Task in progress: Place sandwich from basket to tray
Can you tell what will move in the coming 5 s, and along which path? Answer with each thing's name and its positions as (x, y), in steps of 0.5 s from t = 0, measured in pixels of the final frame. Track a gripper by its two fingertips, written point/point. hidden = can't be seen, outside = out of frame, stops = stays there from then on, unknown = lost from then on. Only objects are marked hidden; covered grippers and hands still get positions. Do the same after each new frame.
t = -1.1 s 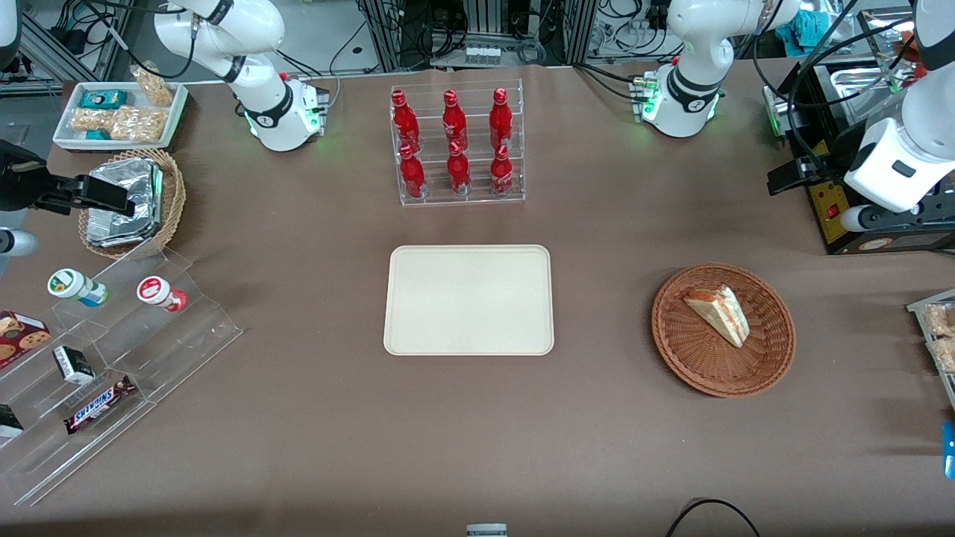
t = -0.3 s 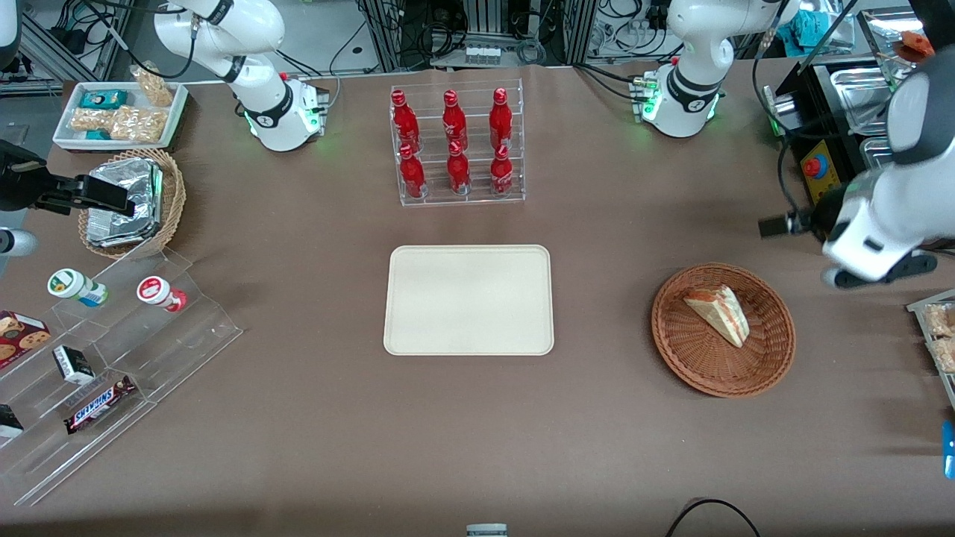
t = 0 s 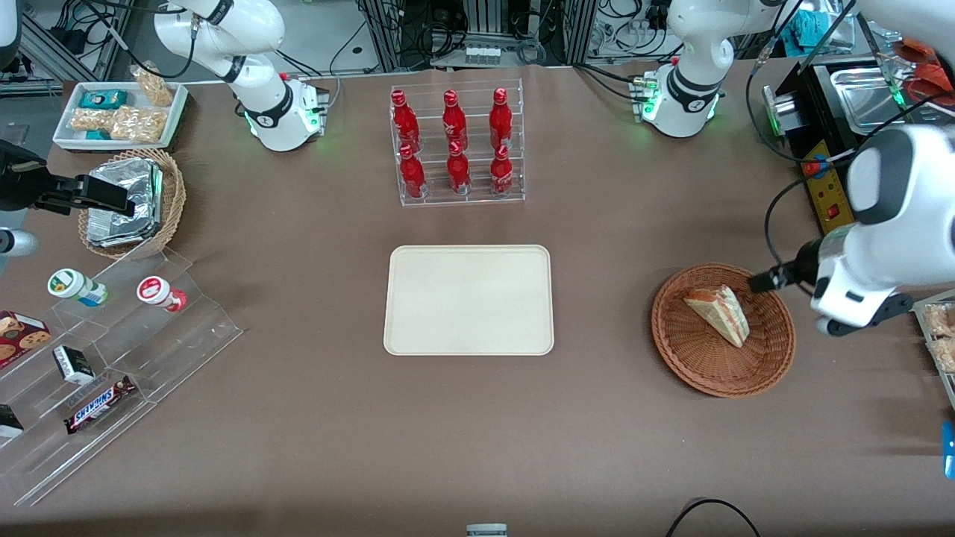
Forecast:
wedge sandwich: (719, 313) (719, 313) (719, 313) (719, 313) (719, 313) (719, 313) (720, 312) (712, 306) (629, 296) (547, 285) (477, 277)
gripper: (751, 283)/(796, 265) (732, 328)/(766, 304) (714, 341)/(744, 317) (714, 340)/(742, 315) (715, 331)/(744, 306) (711, 326)/(740, 301) (710, 320)/(726, 307) (720, 306)/(727, 301) (626, 295)/(635, 292) (510, 279)/(519, 279) (472, 269)/(485, 269)

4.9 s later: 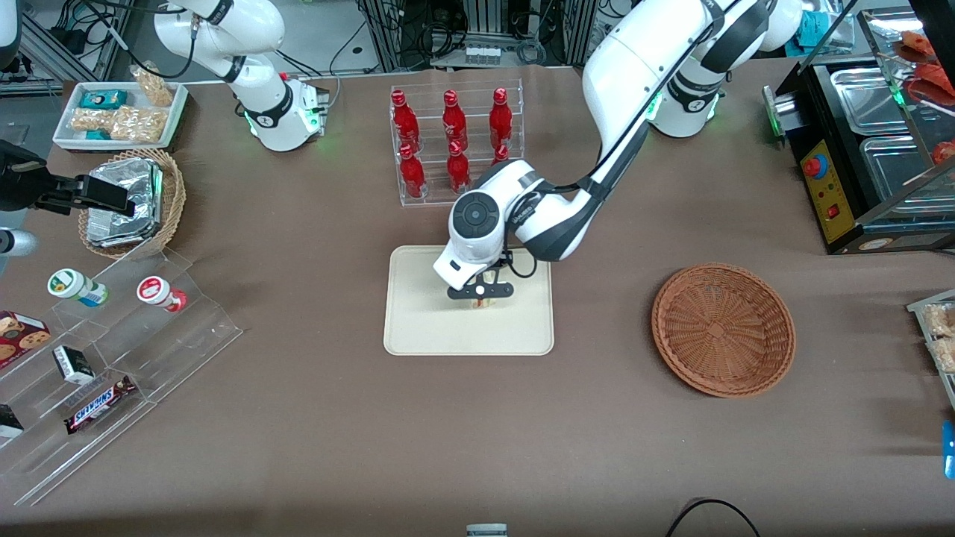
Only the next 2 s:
gripper: (474, 269)/(486, 269) (462, 274)/(490, 272) (473, 289)/(513, 283) (582, 288)/(630, 274) (719, 236)/(776, 225)

